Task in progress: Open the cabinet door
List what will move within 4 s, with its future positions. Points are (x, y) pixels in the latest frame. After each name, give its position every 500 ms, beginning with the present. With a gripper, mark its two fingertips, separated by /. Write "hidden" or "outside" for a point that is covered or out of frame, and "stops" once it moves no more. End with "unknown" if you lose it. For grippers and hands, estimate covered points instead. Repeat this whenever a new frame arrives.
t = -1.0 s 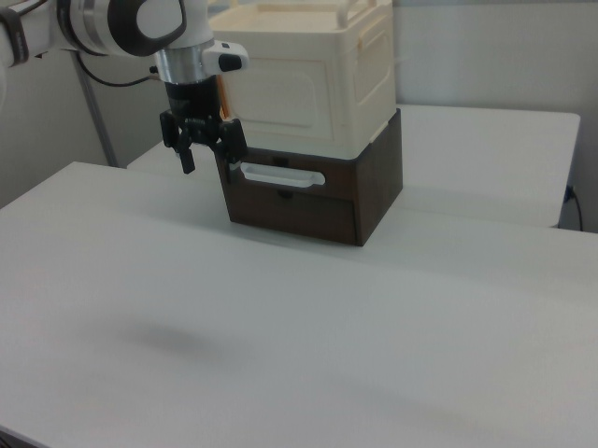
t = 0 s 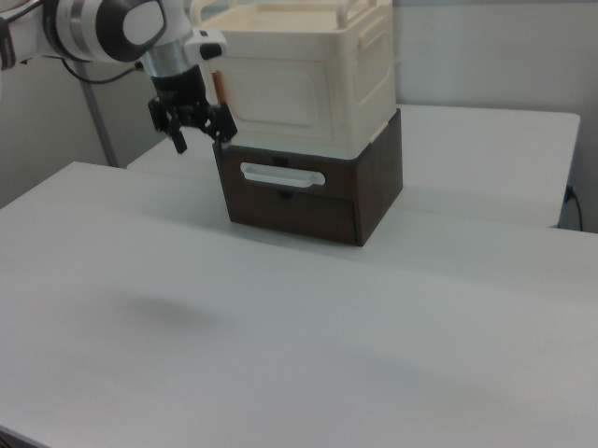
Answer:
cream cabinet door with orange handle: (271, 97) (271, 97) (271, 97) (271, 98) (271, 100) (271, 104) (269, 114) (271, 120) (273, 122)
gripper: (225, 160)/(185, 154) (219, 108)/(182, 103) (234, 88)/(202, 84) (228, 83)/(212, 81) (221, 81)/(216, 80) (206, 97)/(201, 97) (209, 139)/(175, 135) (206, 166)/(160, 156) (212, 184)/(168, 170)

